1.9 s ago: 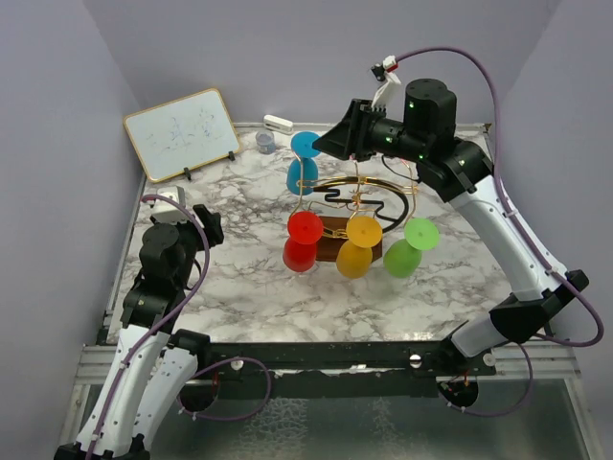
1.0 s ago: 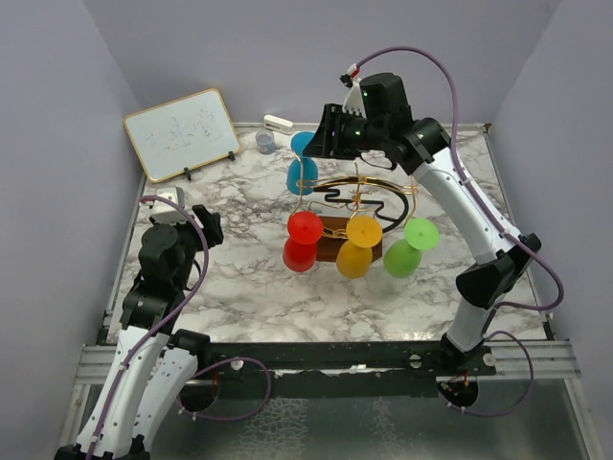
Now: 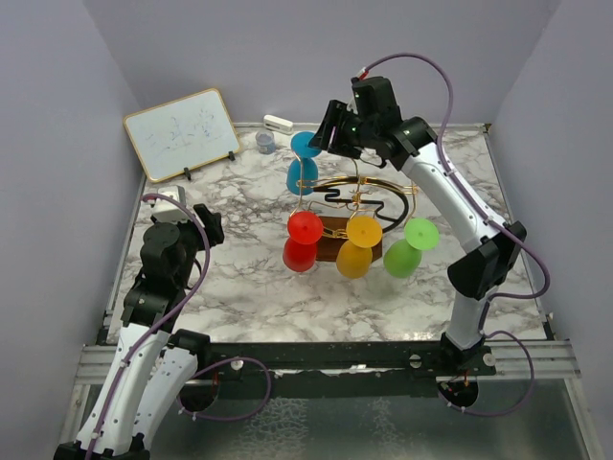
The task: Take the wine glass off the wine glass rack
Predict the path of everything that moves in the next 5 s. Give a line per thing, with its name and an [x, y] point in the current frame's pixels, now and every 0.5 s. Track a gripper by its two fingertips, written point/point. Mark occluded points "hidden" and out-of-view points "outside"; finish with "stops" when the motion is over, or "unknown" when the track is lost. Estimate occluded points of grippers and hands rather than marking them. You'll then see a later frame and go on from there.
blue wine glass: [303, 167] [303, 167] [319, 159] [326, 157] [326, 159] [321, 155] [317, 155] [316, 155] [313, 152] [307, 152] [315, 154]
robot's right gripper: [310, 145]/[327, 150] [308, 146]/[322, 151] [316, 144]/[318, 145] [319, 143]/[320, 143] [323, 146]/[324, 147] [319, 140]/[320, 141] [316, 141]/[316, 141] [317, 139]/[318, 140] [316, 136]/[317, 137] [309, 133]/[309, 134] [316, 143]/[317, 143]

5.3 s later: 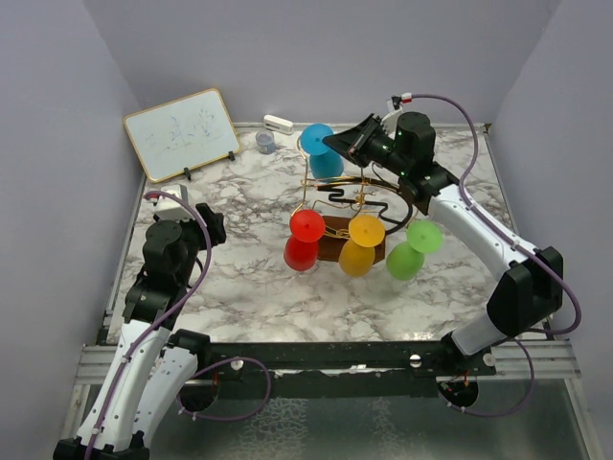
blue wine glass: [323, 155] [328, 77] [332, 129] [337, 182] [317, 212] [300, 230] [288, 241] [280, 250] [274, 253] [268, 249] [248, 200]
robot's left gripper: [197, 217]/[220, 213] [197, 217]/[221, 213] [198, 219]/[224, 215] [195, 191]/[221, 188] [208, 213]/[231, 208] [227, 221]/[245, 214] [231, 227]/[248, 219] [234, 239]/[252, 232] [240, 241]/[251, 236] [241, 240]/[241, 240] [193, 181]/[194, 181]
robot's right gripper: [325, 140]/[326, 141] [322, 76]/[322, 76] [280, 180]/[281, 178] [351, 238]/[352, 236] [335, 261]/[335, 260] [331, 272]/[330, 271] [314, 283]/[313, 282] [312, 279]/[311, 278] [307, 280]/[307, 279] [315, 281]/[308, 275] [328, 274]/[324, 263]

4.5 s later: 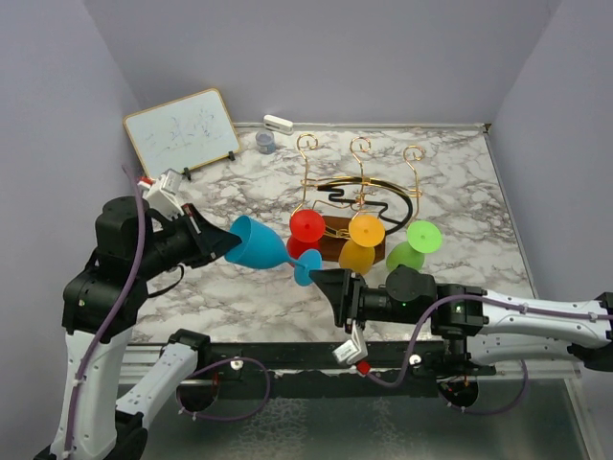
blue wine glass: [267, 247] [246, 196] [225, 166] [206, 189] [198, 197] [198, 203] stops
robot's left gripper: [239, 239]/[240, 239] [192, 175]/[192, 175] [190, 161]/[190, 161] [184, 193]/[185, 193] [175, 190]/[175, 190] [170, 193]/[179, 189] [171, 193]/[180, 188] [204, 226]/[213, 224] [210, 226]/[219, 224] stops
robot's right gripper: [316, 281]/[309, 274] [328, 273]/[324, 262] [312, 214]/[319, 198] [307, 237]/[318, 225] [306, 254]/[316, 243] [306, 260]/[316, 249] [285, 251]/[299, 237] [323, 164]/[332, 164] [324, 212]/[331, 210] [320, 216]/[328, 214] [311, 224]/[319, 222]

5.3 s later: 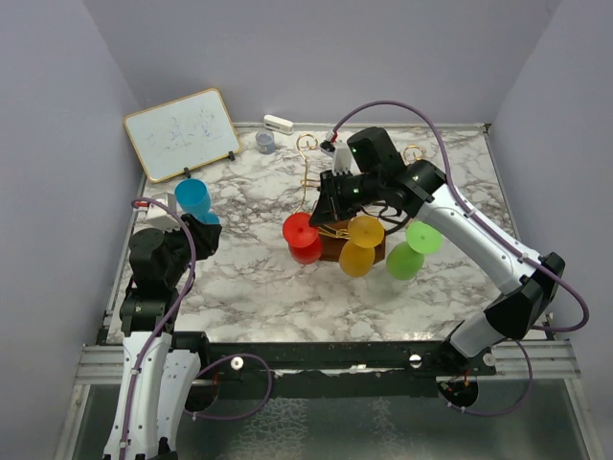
red wine glass: [304, 241] [312, 240] [316, 222] [315, 223] [309, 228] [303, 223] [304, 214] [310, 212] [321, 214] [325, 216] [326, 222]
robot's left gripper: [210, 226]/[219, 224] [210, 226]/[219, 225] [211, 226]/[219, 225] [211, 226]/[220, 225] [212, 227]/[220, 225] [212, 227]/[220, 225] [212, 227]/[220, 225] [212, 227]/[221, 225] [212, 227]/[221, 225] [212, 227]/[221, 225] [227, 219]/[235, 218]
robot's right gripper: [312, 223]/[313, 222] [310, 218]/[311, 217] [310, 207]/[310, 207] [304, 210]/[305, 210] [301, 215]/[302, 215] [297, 209]/[298, 209] [289, 192]/[290, 192] [297, 191]/[298, 191] [311, 188]/[312, 188] [316, 194]/[317, 194] [318, 201]/[319, 201]

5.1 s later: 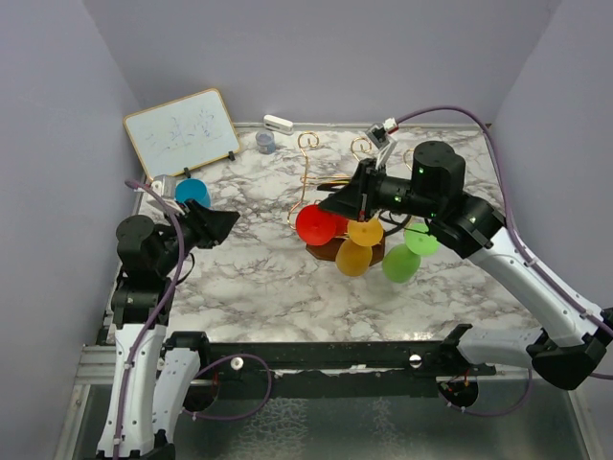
red wine glass: [326, 223] [324, 227] [322, 230] [317, 243] [307, 243] [278, 237] [265, 215] [261, 193] [265, 183] [269, 185] [269, 186]
robot's left gripper: [229, 213]/[237, 212] [237, 205]/[244, 205] [239, 207]/[246, 208] [242, 205]/[248, 206] [244, 196]/[249, 196] [243, 191]/[247, 191] [232, 183]/[238, 183] [228, 166]/[234, 165] [236, 168]/[240, 168] [242, 176]/[246, 177] [248, 178]/[252, 178]
robot's right gripper: [319, 205]/[320, 205] [323, 214]/[324, 214] [313, 211]/[313, 211] [309, 223]/[310, 223] [300, 216]/[301, 216] [278, 203]/[278, 203] [266, 195]/[266, 195] [258, 159]/[258, 158] [266, 162]/[267, 161] stops

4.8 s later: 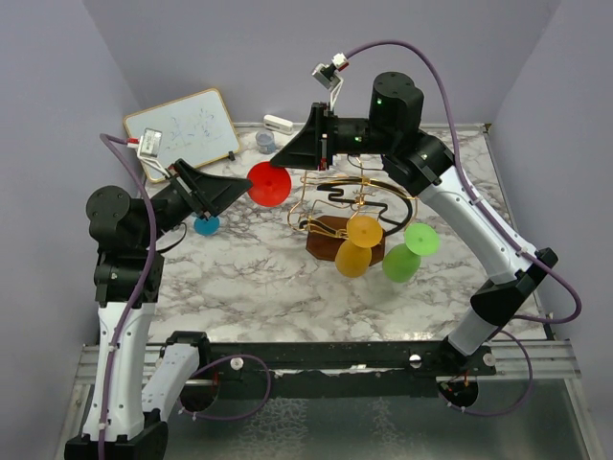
red wine glass: [269, 186] [269, 186] [270, 187] [273, 188] [268, 194] [267, 195] [267, 193] [275, 186] [322, 175] [318, 184] [306, 218]
robot's left gripper: [245, 179]/[249, 179] [252, 175]/[255, 175] [260, 179]/[260, 179] [263, 188]/[263, 189] [264, 194]/[264, 194] [264, 196]/[264, 196] [265, 197]/[265, 197] [261, 195]/[265, 199] [243, 190]/[250, 190] [243, 193]/[249, 191] [241, 206]/[246, 203]
robot's right gripper: [270, 164]/[270, 163] [270, 163]/[270, 163] [270, 167]/[271, 166] [296, 198]/[297, 191] [288, 215]/[288, 209] [287, 219]/[288, 213] [276, 221]/[277, 215] [272, 227]/[273, 226] [316, 223]/[316, 221] [320, 223]/[320, 222] [325, 231]/[325, 230]

